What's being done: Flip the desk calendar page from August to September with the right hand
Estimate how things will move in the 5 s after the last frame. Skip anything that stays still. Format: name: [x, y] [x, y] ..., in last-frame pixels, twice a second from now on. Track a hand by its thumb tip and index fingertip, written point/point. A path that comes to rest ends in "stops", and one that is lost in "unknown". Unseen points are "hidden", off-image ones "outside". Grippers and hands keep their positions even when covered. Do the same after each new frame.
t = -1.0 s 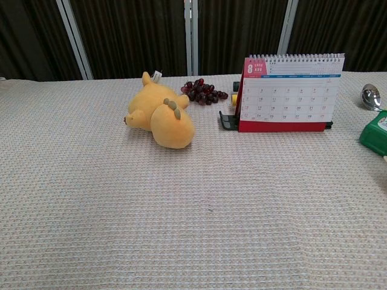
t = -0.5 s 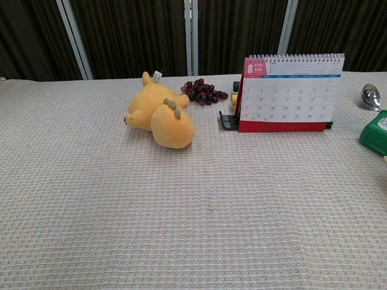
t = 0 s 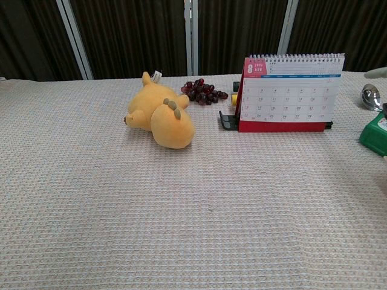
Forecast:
spiral-bound desk calendar: [287, 93] [287, 93] [287, 93] [287, 93] [285, 92] [274, 88] [273, 80] [276, 74] stops
black slotted spatula: [275, 123] [275, 123] [275, 123] [275, 123] [275, 123] [265, 121] stops
five-fingered robot hand: [365, 75]/[383, 107] [325, 101]/[335, 108] [318, 118]/[324, 118] [319, 122]/[323, 122] [311, 116]/[314, 115] [285, 95]/[290, 94] [281, 47]/[296, 47] [304, 6]/[315, 13] [314, 0]/[321, 18] [315, 0]/[319, 16] [319, 0]/[323, 4]

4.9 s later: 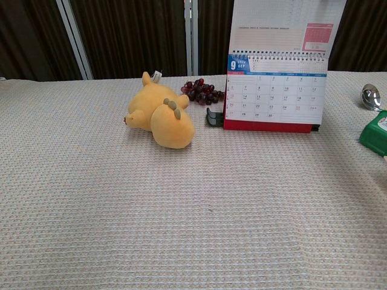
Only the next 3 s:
spiral-bound desk calendar: [277, 72] [276, 72] [275, 74] [275, 74] [275, 74] [275, 92] [275, 92]
five-fingered robot hand: [317, 0]/[320, 0] [327, 0]/[331, 21] [323, 0]/[326, 31] [360, 0]/[362, 33] [316, 38]/[328, 68] [308, 41]/[316, 73] [309, 2]/[313, 50]

